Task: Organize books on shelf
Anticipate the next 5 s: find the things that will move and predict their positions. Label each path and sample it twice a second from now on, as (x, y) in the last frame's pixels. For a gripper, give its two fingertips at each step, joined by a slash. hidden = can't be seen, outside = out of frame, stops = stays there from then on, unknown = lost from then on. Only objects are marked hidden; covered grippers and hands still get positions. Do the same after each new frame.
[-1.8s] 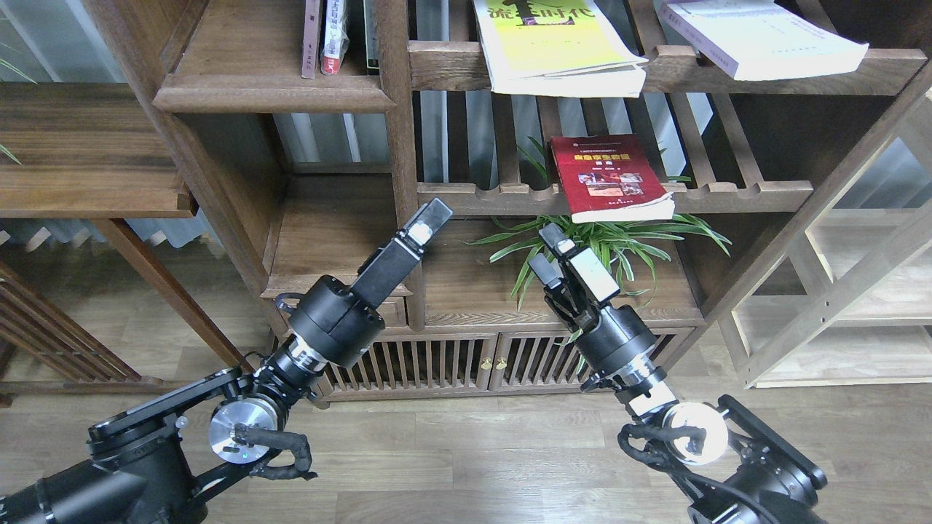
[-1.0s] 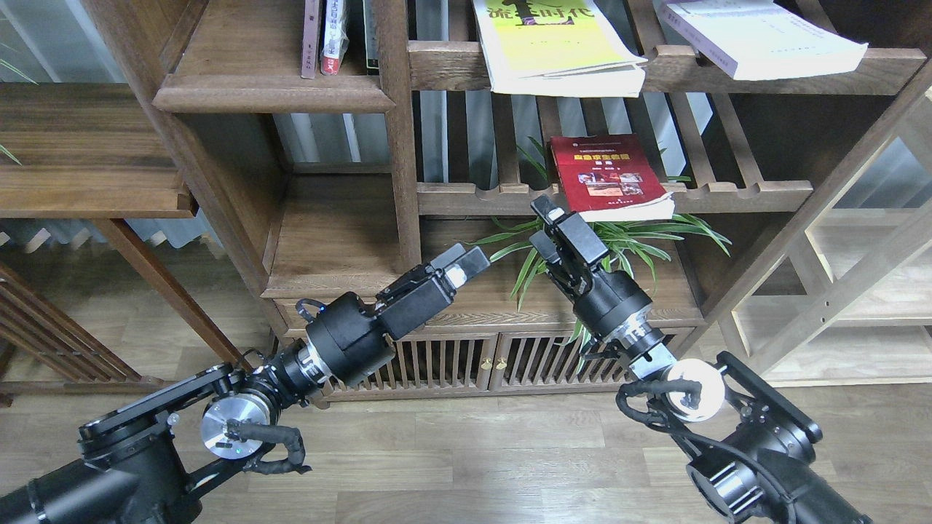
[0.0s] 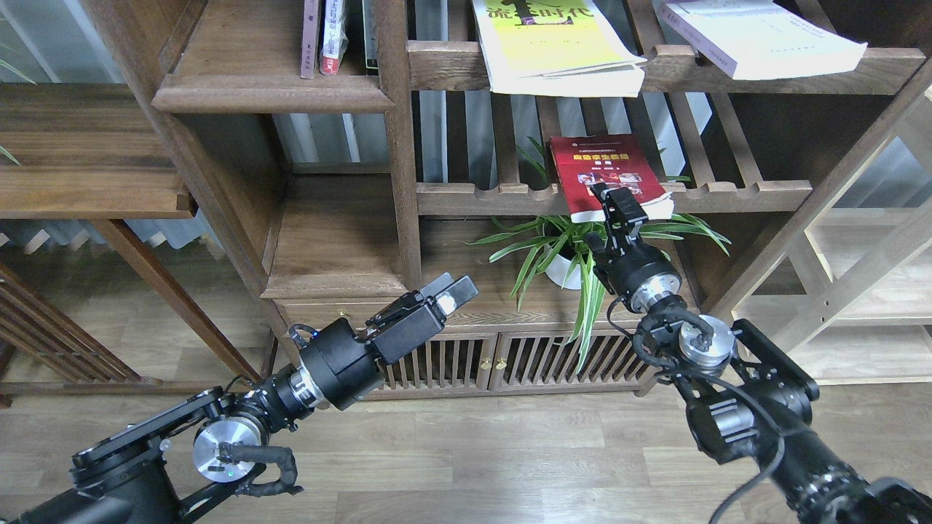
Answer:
red book: (610, 176) (610, 176) (610, 176) (610, 176) (611, 174) (614, 163) (597, 200) (538, 237) (493, 253) (459, 265) (448, 270)
robot's left gripper: (450, 246)/(491, 316) (445, 253)/(486, 322) (444, 255)/(485, 323) (441, 255)/(482, 322) (440, 254)/(481, 321) (429, 237)/(471, 302) (409, 215)/(456, 273) (400, 227)/(442, 284) (415, 247)/(457, 303) (411, 238)/(452, 288) (424, 236)/(452, 272)
robot's right gripper: (617, 212)/(565, 225) (623, 211)/(574, 221) (619, 204)/(587, 207) (618, 199)/(596, 200) (613, 197)/(605, 197) (611, 185)/(608, 185) (600, 226)/(596, 226) (553, 264)/(550, 265) (480, 280)/(478, 282) (465, 290)/(462, 291) (460, 294)/(457, 296)

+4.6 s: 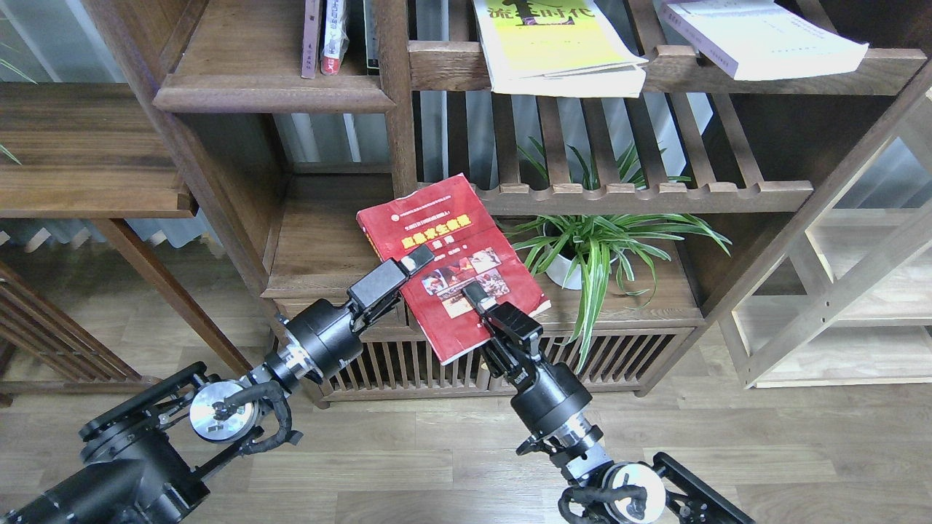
red book: (451, 268) (447, 270) (444, 271) (440, 272) (369, 240) (231, 146) (106, 73) (101, 25) (146, 4) (197, 0) hidden
robot's left gripper: (412, 240)/(451, 288) (428, 238)/(452, 269) (440, 255)/(440, 255) (431, 259)/(431, 259) (383, 241)/(383, 241) (236, 132)/(236, 132) (31, 8)/(31, 8) outside outside outside outside
robot's right gripper: (465, 290)/(461, 292) (459, 295)/(456, 297) (460, 292)/(454, 296) (495, 278)/(439, 312) (516, 263)/(459, 294) (520, 268)/(466, 300) (493, 293)/(442, 334) (467, 303)/(420, 353) (466, 303)/(419, 354) (469, 295)/(422, 345) (499, 275)/(450, 320)

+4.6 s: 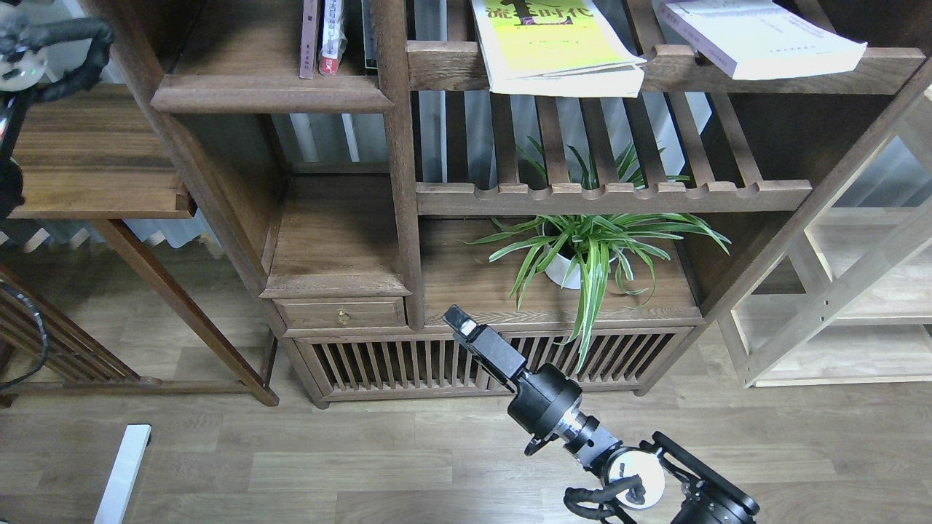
robot's left gripper: outside outside outside outside outside outside outside outside (276, 50)/(350, 107) (298, 117)/(367, 173) (312, 146)/(375, 202)
robot's right gripper: (476, 294)/(430, 343) (506, 269)/(456, 313) (514, 265)/(464, 308) (515, 270)/(464, 313) (523, 263)/(472, 304) (561, 235)/(505, 270) (570, 207)/(509, 241) (550, 100)/(482, 142) (547, 108)/(484, 146) (551, 75)/(487, 113) (577, 50)/(532, 71)

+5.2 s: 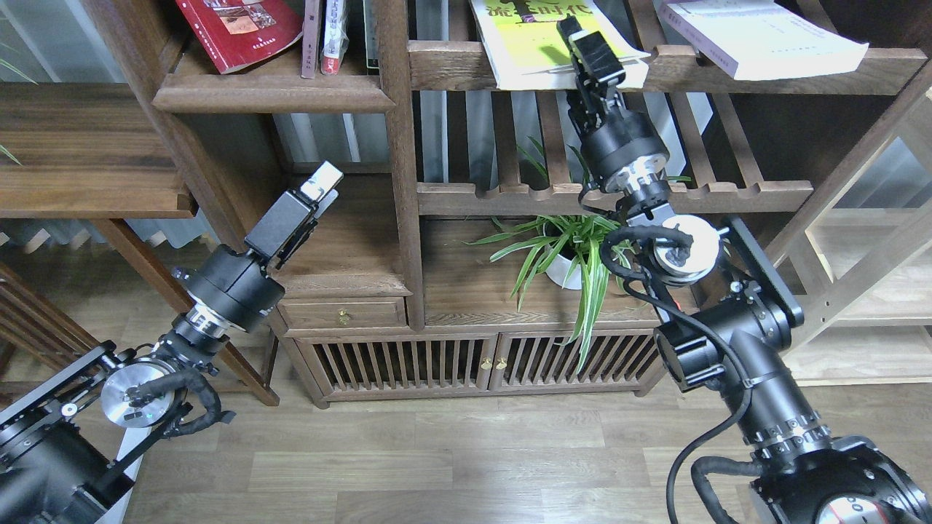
yellow-green book: (555, 33) (536, 51) (517, 68) (502, 90) (499, 103) (499, 105) (500, 94) (499, 90) (491, 91) (478, 94) (430, 82)
robot's left gripper: (311, 150)/(374, 205) (309, 154)/(371, 208) (320, 163)/(382, 208) (378, 91)/(444, 140) (392, 81)/(457, 129) (469, 98)/(501, 134) (484, 110)/(495, 122) (493, 118)/(495, 119) (475, 119)/(476, 120) (462, 135)/(462, 136) (408, 105)/(408, 105)
robot's right gripper: (570, 42)/(566, 44) (588, 59)/(585, 60) (567, 72)/(565, 73) (499, 140)/(497, 141) (512, 147)/(510, 147) (512, 147)/(511, 147) (515, 145)/(513, 146) (549, 135)/(520, 147) (606, 127)/(558, 142) (639, 146)/(590, 156) (638, 167)/(586, 178)

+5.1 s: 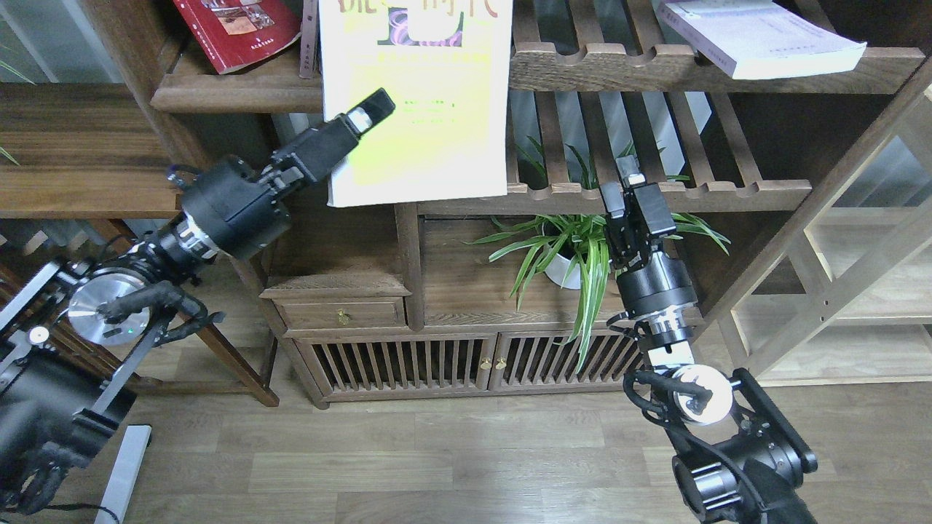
yellow-green book: (418, 79) (238, 28) (185, 10) (179, 5) (177, 0) (194, 0) hidden hidden hidden hidden hidden
robot's left gripper: (386, 93)/(386, 93) outside outside outside outside outside outside outside outside outside outside
robot's right gripper: (636, 168)/(584, 180) (604, 186)/(555, 202) (586, 193)/(539, 211) (589, 196)/(541, 213) (611, 207)/(562, 224) (628, 224)/(580, 242) (636, 231)/(588, 247) (637, 219)/(589, 235) (645, 208)/(597, 223) (651, 206)/(603, 221) (655, 203)/(606, 218)

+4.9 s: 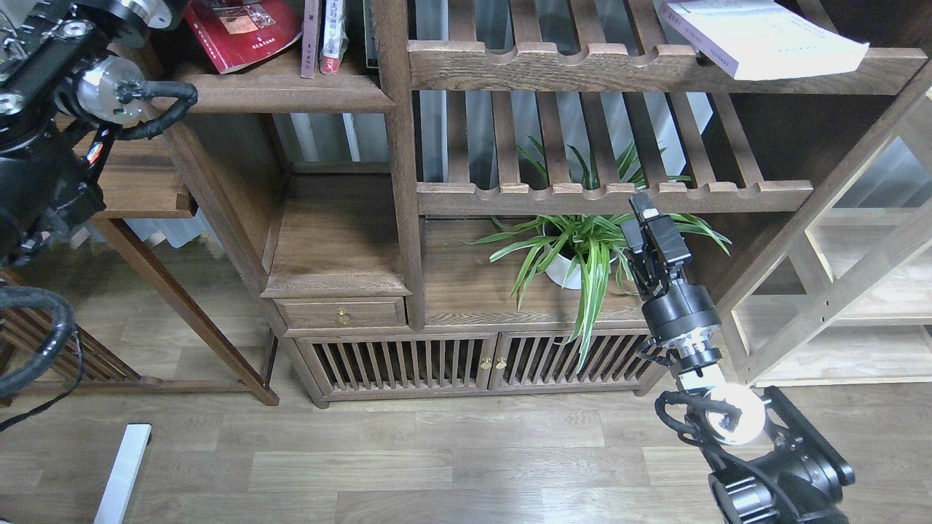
yellow-green book: hidden (280, 0) (265, 3) stops
robot's left gripper: outside outside outside outside outside outside outside (330, 34)/(402, 114) (366, 61)/(430, 140) (359, 55)/(425, 134) (351, 55)/(418, 133)
robot's right gripper: (655, 203)/(606, 218) (655, 200)/(606, 215) (662, 197)/(612, 211) (664, 197)/(614, 211) (661, 201)/(610, 216) (683, 158)/(629, 174) (705, 85)/(644, 101) (792, 60)/(721, 76) (825, 51)/(753, 65) (807, 48)/(761, 57) (795, 37)/(792, 37)

